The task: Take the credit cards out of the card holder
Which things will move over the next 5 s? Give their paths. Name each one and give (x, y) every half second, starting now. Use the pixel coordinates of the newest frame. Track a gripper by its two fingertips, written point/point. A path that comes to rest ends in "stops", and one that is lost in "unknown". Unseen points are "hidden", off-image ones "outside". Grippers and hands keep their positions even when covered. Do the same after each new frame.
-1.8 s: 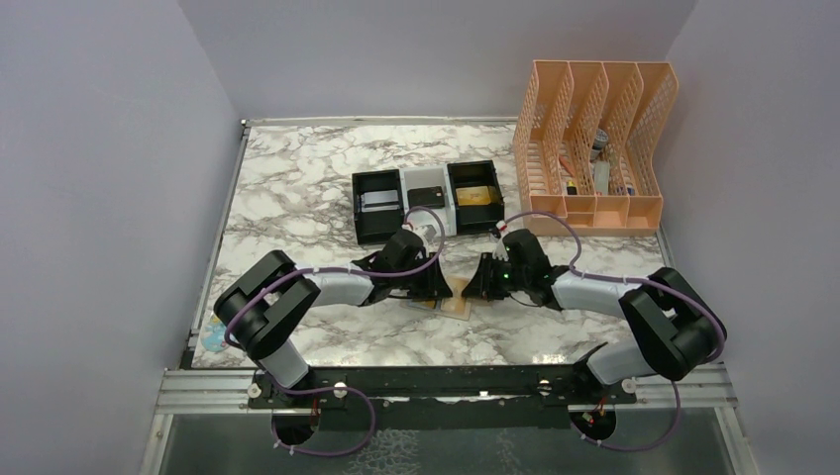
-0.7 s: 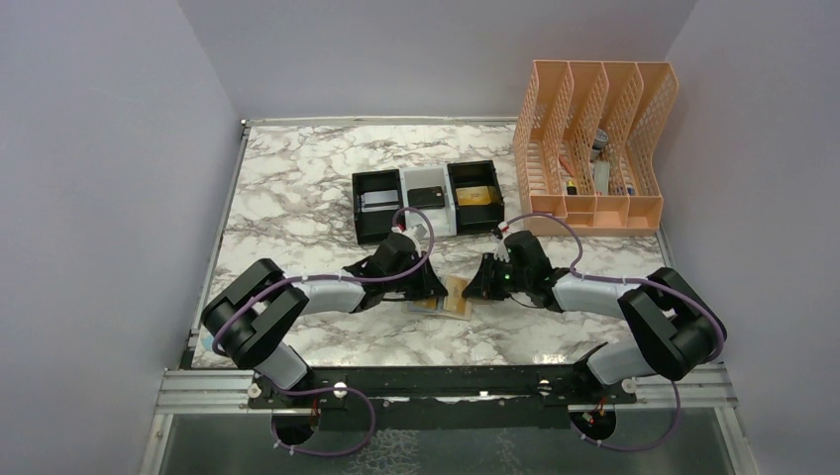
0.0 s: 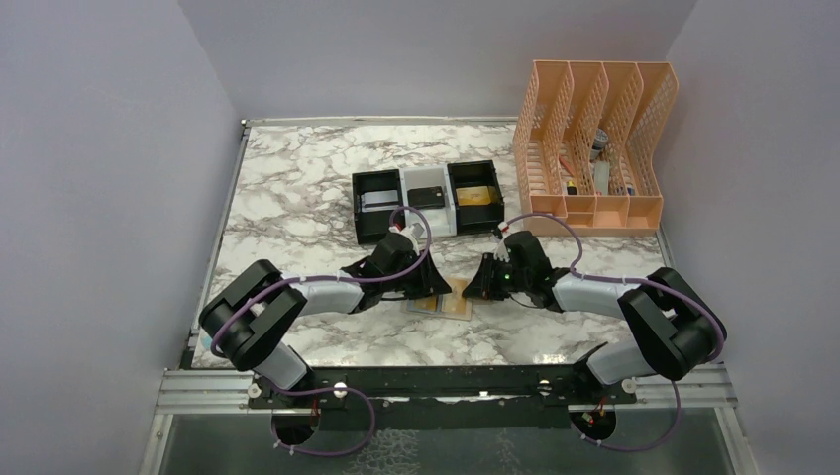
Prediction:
gold credit card: (449, 295) (449, 295) (448, 295) (446, 293) (445, 291) (445, 291) (445, 291) (441, 287) (427, 275) (416, 263) (413, 256)
robot's left gripper: (443, 291)/(451, 289) (442, 295)/(449, 294) (445, 293)/(445, 293) (438, 288)/(438, 288) (438, 288)/(438, 288) (439, 288)/(440, 288) (442, 291)/(445, 290) (442, 288)/(442, 288) (423, 272)/(423, 272) (410, 270)/(411, 270) (410, 258)/(411, 258)
robot's right gripper: (464, 293)/(466, 293) (463, 293)/(466, 293) (463, 292)/(465, 292) (463, 292)/(465, 292) (457, 282)/(462, 282) (452, 295)/(457, 295) (452, 295)/(456, 295) (457, 292)/(461, 293) (448, 278)/(453, 278) (446, 291)/(452, 291) (457, 248)/(474, 247)

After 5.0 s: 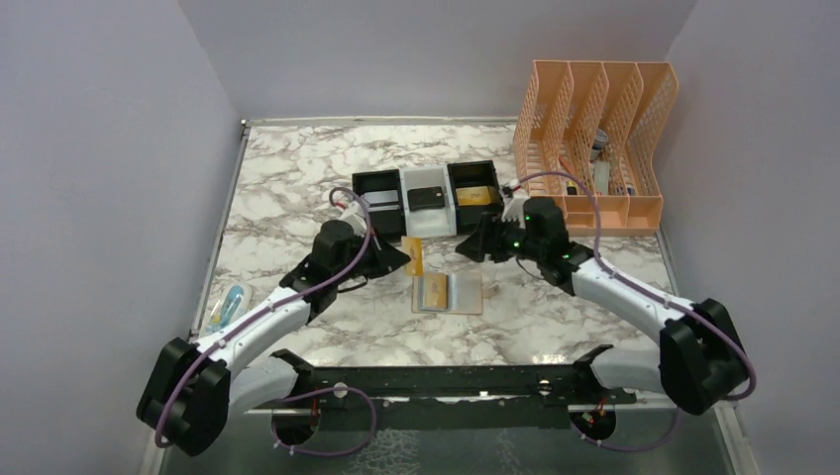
gold credit card: (413, 256) (427, 252) (435, 254) (444, 257) (449, 252) (452, 245) (455, 238) (483, 209) (476, 201) (474, 198) hidden
robot's left gripper: (410, 257)/(410, 257) (421, 253)/(421, 253) (434, 257)/(434, 257) (440, 257)/(440, 257) (442, 256)/(442, 256) (441, 257)/(442, 257) (428, 254)/(440, 257) (370, 233)/(405, 234) (324, 242)/(365, 243) (314, 246)/(356, 248) (309, 245)/(351, 246)
robot's right gripper: (459, 247)/(475, 246) (484, 230)/(502, 224) (457, 256)/(460, 252) (451, 260)/(450, 258) (447, 258)/(447, 258) (447, 258)/(447, 258) (454, 241)/(454, 241) (481, 210)/(482, 209) (487, 195)/(489, 194) (480, 188)/(481, 186) (478, 188)/(478, 187)

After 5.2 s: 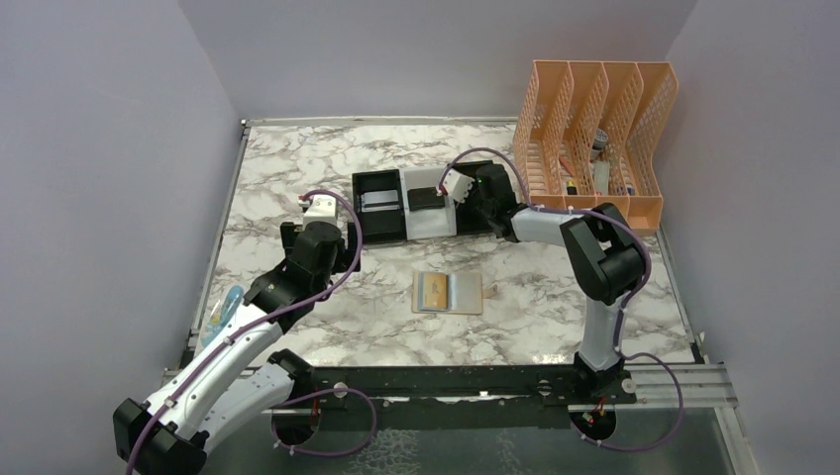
robot's left gripper: (308, 245)/(351, 246) (307, 245)/(350, 246) (307, 245)/(350, 246) (307, 245)/(349, 246) (309, 247)/(351, 248) (309, 247)/(351, 249) (309, 247)/(350, 248) (311, 248)/(352, 249) (330, 241)/(370, 237) (343, 236)/(379, 230) (354, 232)/(367, 231)
robot's right gripper: (477, 193)/(478, 191) (474, 194)/(477, 188) (477, 194)/(481, 187) (474, 188)/(480, 181) (465, 206)/(469, 205) (471, 208)/(475, 208) (471, 201)/(475, 201) (468, 198)/(473, 198) stops

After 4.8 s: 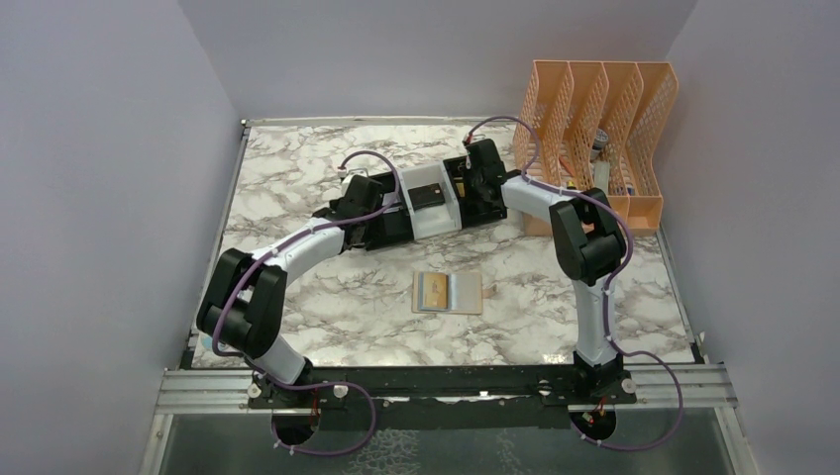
robot's left gripper: (351, 234)/(375, 230) (357, 232)/(362, 232) (358, 232)/(363, 232) (352, 230)/(374, 232) (353, 236)/(381, 234) (384, 261)/(406, 260) (416, 279)/(435, 281) (426, 289)/(435, 290) stops
robot's right gripper: (466, 196)/(472, 195) (468, 194)/(473, 193) (468, 194)/(473, 193) (465, 190)/(476, 187) (461, 242)/(472, 242) (450, 267)/(457, 269) (443, 286)/(448, 288) stops

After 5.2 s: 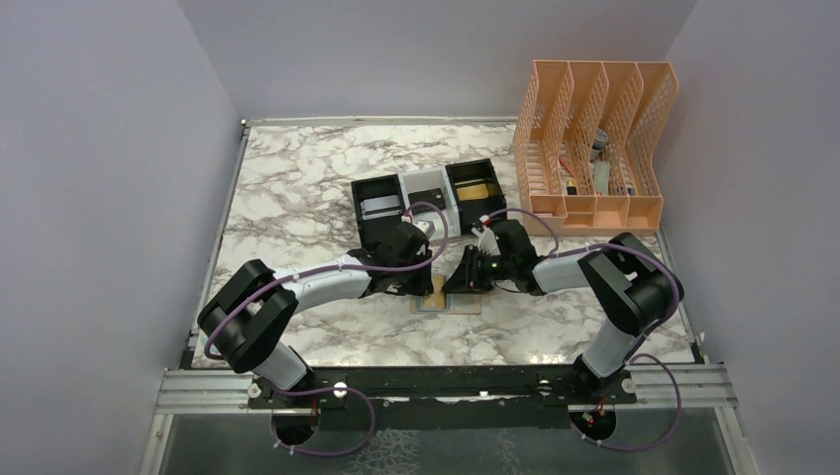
robot's left gripper: (424, 288)/(431, 289) (426, 288)/(431, 289) (412, 289)/(424, 291) (412, 291)/(417, 292) (409, 292)/(415, 293) (404, 284)/(414, 285) (415, 294)/(421, 295) stops

